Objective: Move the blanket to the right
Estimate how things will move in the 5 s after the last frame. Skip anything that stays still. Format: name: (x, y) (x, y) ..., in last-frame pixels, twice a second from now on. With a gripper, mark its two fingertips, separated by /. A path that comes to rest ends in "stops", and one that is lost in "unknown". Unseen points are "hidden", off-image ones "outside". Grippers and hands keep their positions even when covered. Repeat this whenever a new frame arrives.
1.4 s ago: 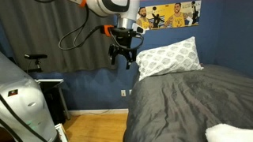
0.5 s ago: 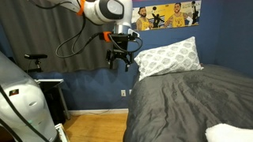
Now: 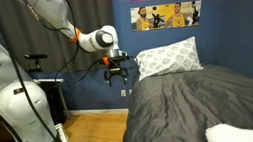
gripper: (125, 84)/(112, 86) (132, 90)/(120, 95) (136, 85)/(126, 92) (139, 84)/(130, 91) (139, 91)/(128, 97) (139, 92)/(129, 98) (141, 102)/(130, 105) (144, 107)/(135, 109) (142, 109)/(139, 110) (140, 109)/(140, 110) (141, 100)/(141, 100)

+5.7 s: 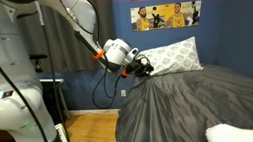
gripper: (151, 76)/(150, 77) (156, 70)/(156, 71) (159, 70)/(158, 70) (173, 63)/(172, 63) (182, 58)/(182, 59) (194, 57)/(193, 58) (207, 63)/(206, 63) (237, 64)/(231, 65) (249, 55)/(231, 63) (180, 76)/(169, 81) (159, 76)/(148, 79)

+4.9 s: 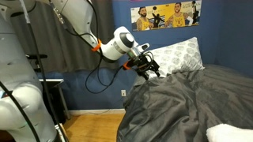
gripper: (159, 76)/(148, 79) (149, 81)/(139, 83) (126, 93)/(116, 96) (124, 98)/(114, 101) (127, 95)/(118, 101) (125, 95)/(118, 102) (127, 94)/(124, 102) (131, 95)/(131, 100) (131, 96)/(131, 96) (135, 76)/(135, 77) (144, 58)/(144, 59)

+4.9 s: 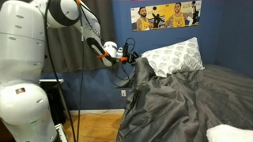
white patterned pillow: (174, 59) (176, 58) (177, 57) (177, 57) (179, 57) (181, 57) stops
gripper: (142, 60)/(142, 60) (150, 53)/(150, 54) (152, 53)/(151, 54) (154, 53)/(154, 54) (176, 52)/(175, 53) (191, 55)/(190, 57) (203, 58)/(202, 59) (182, 50)/(178, 58) (150, 61)/(143, 70) (141, 67)/(132, 73) (139, 71)/(130, 75)

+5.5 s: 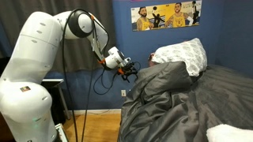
white patterned pillow: (182, 56) (182, 56) (182, 56) (182, 57) (184, 57) (193, 60) (201, 63) (225, 70) (233, 76) (235, 77) (236, 77)
pink pillow: (168, 63) (168, 63) (168, 63) (169, 62) (170, 62) (173, 61) (176, 59) (178, 59) (178, 60) (182, 61) (180, 64)
gripper: (137, 77)/(130, 82) (141, 73)/(136, 78) (144, 74)/(142, 76) (146, 75)/(146, 75) (154, 63)/(154, 64) (161, 59)/(160, 59) (167, 59)/(167, 59) (168, 59)/(168, 59) (177, 57)/(177, 57) (203, 58)/(203, 58) (219, 59)/(219, 59)

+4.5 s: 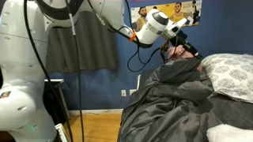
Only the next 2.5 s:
pink pillow: (182, 60) (180, 64) (179, 66) stops
gripper: (201, 58)/(201, 57) (218, 59)/(218, 58) (235, 61)/(236, 60) (249, 47)/outside (189, 54)/(192, 52) (167, 49)/(166, 48)

